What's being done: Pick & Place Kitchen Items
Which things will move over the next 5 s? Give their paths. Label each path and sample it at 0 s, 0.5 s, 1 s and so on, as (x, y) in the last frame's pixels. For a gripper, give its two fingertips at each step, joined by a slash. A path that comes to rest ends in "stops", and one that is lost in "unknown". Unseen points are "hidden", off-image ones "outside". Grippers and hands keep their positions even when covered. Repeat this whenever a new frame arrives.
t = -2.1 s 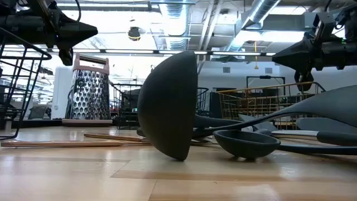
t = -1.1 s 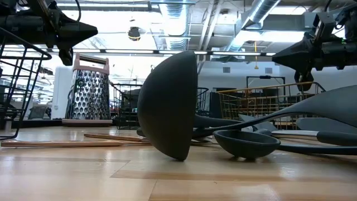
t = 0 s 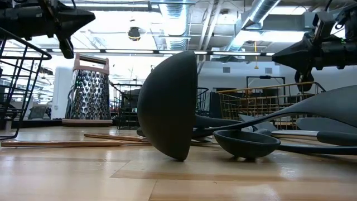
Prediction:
robot's left gripper: (95, 16)/(95, 16) (95, 16)/(95, 15) (95, 15)/(95, 15) (95, 15)/(95, 14) (96, 16)/(96, 15) outside (182, 33)/(184, 20) (195, 62)/(200, 52) (208, 83)/(215, 76) (209, 96)/(218, 88) (220, 110)/(234, 103)
robot's right gripper: (271, 58)/(271, 60) (271, 58)/(271, 60) (275, 26)/(275, 28) (297, 23)/(297, 23) outside outside outside outside outside stops

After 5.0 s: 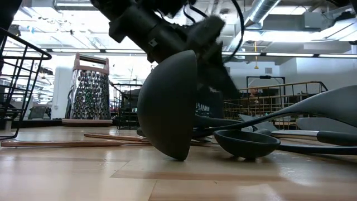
black ladle with steel-trimmed handle: (177, 109) (167, 110) (150, 100) (163, 42) hidden (96, 2) (52, 7) (12, 16) (9, 24) (12, 45) (14, 51)
robot's left gripper: (220, 107)/(235, 98) (210, 135)/(222, 134) (215, 126)/(216, 126) (213, 46)/(213, 46) outside outside outside outside outside outside outside
robot's right gripper: outside outside outside outside outside (355, 30)/outside (354, 30)/outside (353, 30)/outside (354, 30)/outside stops

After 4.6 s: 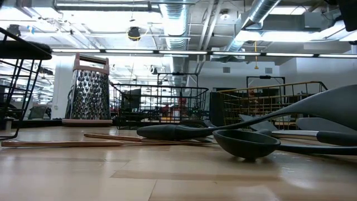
dark grey plastic ladle: (282, 114) (282, 114) (282, 114) (282, 114) (282, 114) (282, 114) (282, 114) (282, 110) (282, 101) (265, 79) (244, 66)
robot's left gripper: outside outside outside (216, 12)/outside (223, 62)/(217, 53) (221, 106)/(210, 106) (217, 124)/(208, 127) (211, 130)/(208, 132) (213, 113)/(212, 113) (204, 71)/(204, 71) (181, 91)/(181, 91)
robot's right gripper: (354, 29)/outside (350, 28)/outside (349, 26)/outside (349, 25)/outside (348, 25)/outside (345, 25)/outside (344, 22)/outside stops

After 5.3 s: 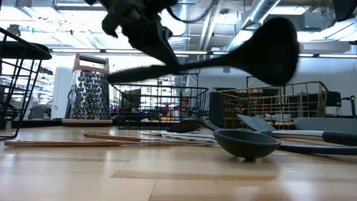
dark grey plastic ladle: (232, 59) (175, 23) (88, 8) (28, 4) (7, 7) (3, 9) (3, 11) (2, 23) (3, 78) (3, 89) (3, 89)
robot's left gripper: (175, 63)/(175, 63) (147, 17)/(147, 16) outside outside outside outside outside outside outside outside (181, 14)/outside
robot's right gripper: (343, 20)/outside (343, 20)/outside (341, 21)/outside (324, 27)/(344, 44) (322, 27)/(342, 44) (319, 28)/(338, 45) (320, 28)/(338, 45) (319, 28)/(337, 45) (307, 32)/(325, 48) (286, 32)/(304, 48) (307, 18)/(323, 40)

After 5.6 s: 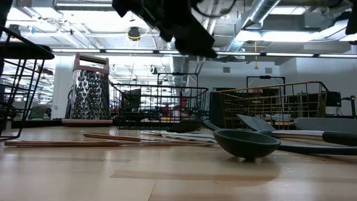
wide grey turner with bent neck: (337, 127) (337, 127) (337, 127) (337, 127) (330, 126) (331, 114) (299, 45) (292, 50) (288, 72) (289, 86) (290, 102)
robot's left gripper: (214, 56)/(211, 43) (164, 14)/outside outside outside stops
robot's right gripper: (334, 7)/(350, 32) (337, 52)/outside outside outside outside outside (315, 25)/(323, 32) (295, 56)/(300, 57) (296, 76)/(300, 77) (296, 88)/(299, 88) (295, 90)/(300, 89)

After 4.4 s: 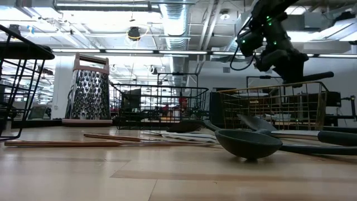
wide grey turner with bent neck: (289, 83) (290, 99) (290, 103) stops
grey spatula with flat steel shaft: (304, 133) (304, 133) (304, 133) (304, 133) (304, 133) (304, 133) (305, 133) (303, 128) (298, 115) (281, 65) (260, 18)
robot's right gripper: (296, 87)/(299, 87) (295, 90)/(300, 89) (267, 60)/(276, 62) (289, 20)/(302, 28) (326, 69)/(345, 75) (348, 142)/outside (350, 154)/outside outside (348, 119)/(354, 120) (315, 54)/(319, 59) (273, 19)/(276, 23)

